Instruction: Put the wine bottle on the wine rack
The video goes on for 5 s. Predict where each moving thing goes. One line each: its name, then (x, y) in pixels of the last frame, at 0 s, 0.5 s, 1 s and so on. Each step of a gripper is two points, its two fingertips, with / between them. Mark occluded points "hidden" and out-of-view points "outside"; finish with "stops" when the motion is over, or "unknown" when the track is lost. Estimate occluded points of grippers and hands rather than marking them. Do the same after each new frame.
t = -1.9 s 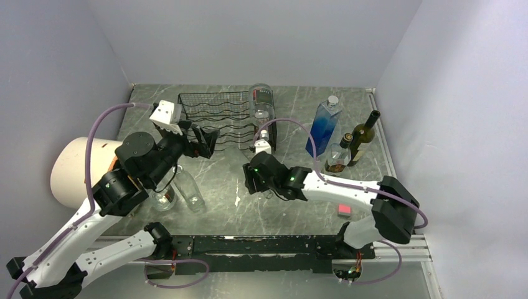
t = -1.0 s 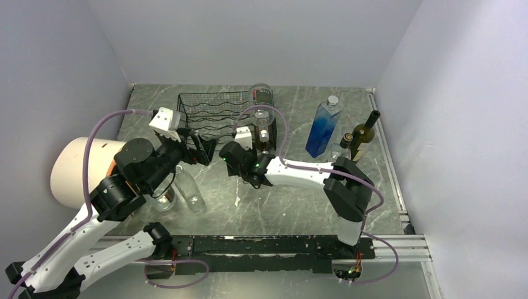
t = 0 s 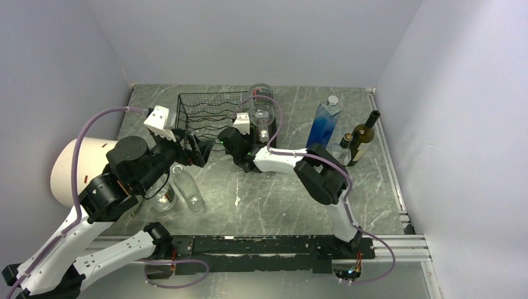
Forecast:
square clear bottle with black and gold label: (338, 156) (338, 156) (338, 156) (338, 156) (338, 158) (337, 160) (337, 161) (330, 165) (314, 172) (309, 170) (304, 169)
robot's left gripper: (188, 130)/(214, 139) (188, 130)/(214, 138) (192, 130)/(218, 138) (190, 124)/(216, 133) (193, 124)/(218, 134) (205, 127)/(228, 137) (211, 126)/(234, 137) (223, 124)/(245, 135) (253, 137)/(272, 150) (273, 156)/(288, 173) (284, 165)/(295, 185)
robot's right gripper: (232, 143)/(245, 142) (232, 142)/(245, 142) (230, 140)/(250, 140) (228, 132)/(249, 131) (270, 113)/(294, 112) (334, 113)/(358, 122) (342, 134)/(353, 138) (339, 139)/(347, 141) (319, 144)/(327, 144) (311, 145)/(318, 146) (308, 144)/(314, 145)

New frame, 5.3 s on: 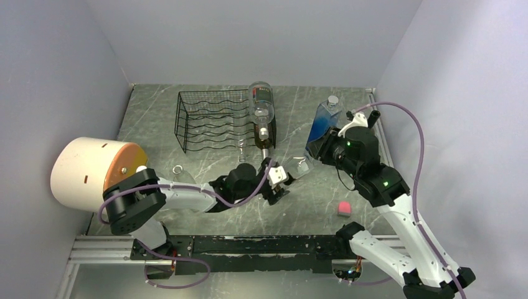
square clear bottle with black and gold label: (300, 168) (300, 169) (301, 173) (303, 176) (298, 166) (299, 164) (295, 161) (293, 157) (294, 151) (296, 145) (299, 139)
robot's left gripper: (282, 171)/(290, 191) (284, 167)/(292, 189) (285, 169)/(291, 186) (283, 160)/(284, 178) (288, 151)/(285, 164) (289, 148)/(287, 161) (285, 143)/(283, 157) (282, 138)/(280, 154) (282, 137)/(280, 153) (279, 122)/(281, 145) (251, 106)/(269, 130)
robot's right gripper: (310, 144)/(317, 145) (314, 146)/(320, 147) (311, 146)/(323, 149) (315, 137)/(337, 135) (299, 159)/(319, 149) (298, 167)/(317, 156) (293, 172)/(309, 161) (292, 167)/(306, 157) (292, 167)/(306, 157) (294, 156)/(310, 150) (302, 147)/(320, 145)

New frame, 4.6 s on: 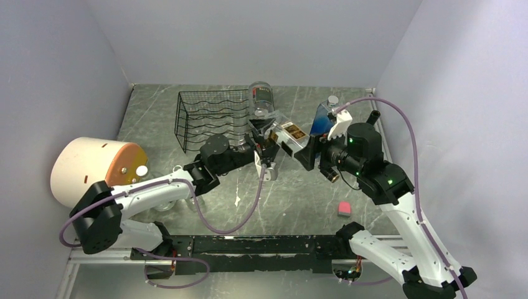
square clear bottle with black and gold label: (296, 143) (300, 138) (275, 147) (244, 162) (235, 163) (231, 160) (226, 152) (217, 141) (216, 134) stops
robot's left gripper: (276, 120)/(280, 144) (236, 98)/(261, 116) (187, 101)/(219, 108) (173, 120)/(204, 127) (175, 120)/(206, 129) (181, 121)/(210, 132) (187, 122)/(216, 133) (177, 121)/(207, 131) stops
robot's right gripper: (297, 153)/(314, 148) (300, 148)/(317, 145) (278, 158)/(292, 154) (246, 172)/(261, 165) (229, 173)/(245, 166) (225, 165)/(242, 160) (220, 159)/(237, 156) (210, 147)/(227, 146) (209, 139)/(225, 141) (209, 138)/(225, 141) (201, 125)/(222, 128)

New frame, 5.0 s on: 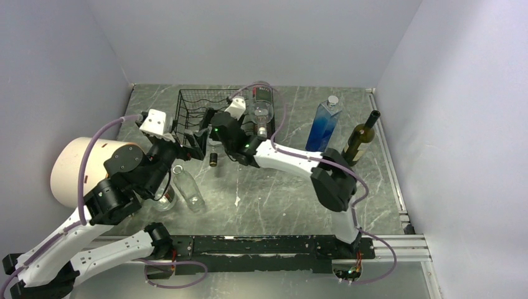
robot's left gripper: (178, 120)/(208, 127) (178, 120)/(208, 127) (201, 122)/(229, 131) (216, 126)/(242, 136) (221, 128)/(246, 138) (227, 127)/(252, 138) (236, 126)/(260, 137) (247, 127)/(269, 139) stops
robot's right gripper: (202, 123)/(223, 126) (232, 116)/(254, 117) (283, 103)/(306, 107) (325, 94)/(350, 103) (320, 104)/(345, 109) (319, 106)/(341, 110) (320, 112)/(334, 114) (317, 118)/(337, 119) (312, 116)/(337, 113) (314, 114)/(338, 109) (314, 108)/(339, 110)

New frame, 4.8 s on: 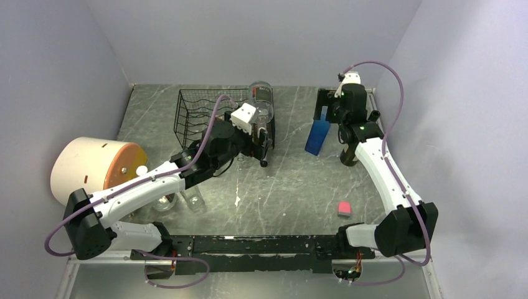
blue square bottle: (322, 124) (320, 125) (319, 125) (314, 131) (306, 144) (297, 151) (292, 149) (290, 149) (290, 145) (288, 143) (288, 141)
robot's left gripper: (249, 127)/(271, 140) (249, 129)/(271, 142) (247, 129)/(270, 142) (256, 129)/(276, 144) (280, 141)/(294, 161) (289, 149)/(297, 171) (289, 146)/(297, 160) (277, 143)/(282, 161) (288, 131)/(288, 148) (290, 130)/(286, 143) (292, 129)/(287, 142)
robot's right gripper: (317, 108)/(341, 109) (317, 102)/(341, 108) (317, 107)/(334, 112) (310, 113)/(329, 114) (305, 126)/(322, 124) (298, 126)/(313, 124) (297, 126)/(312, 124) (305, 129)/(326, 123) (303, 127)/(325, 117) (297, 149)/(317, 138) (296, 158)/(313, 150)

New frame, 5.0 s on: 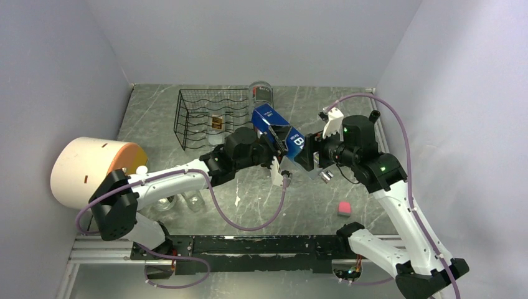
blue square bottle: (288, 141) (288, 140) (289, 139) (288, 137) (282, 140) (250, 155) (233, 155) (216, 168) (210, 161) (210, 160) (215, 158)
robot's left gripper: (292, 129)/(286, 142) (290, 128)/(285, 141) (289, 122)/(284, 143) (270, 105)/(279, 132) (231, 83)/(259, 101) (213, 94)/(243, 103) (188, 100)/(218, 101) (173, 110)/(202, 107) (170, 113)/(195, 108) (172, 130)/(193, 123) (183, 130)/(192, 126)
robot's right gripper: (296, 157)/(312, 151) (296, 156)/(311, 150) (296, 155)/(310, 150) (299, 148)/(313, 145) (287, 153)/(299, 149) (259, 166)/(270, 159) (239, 169)/(252, 161) (224, 180)/(237, 172) (214, 172)/(228, 166) stops

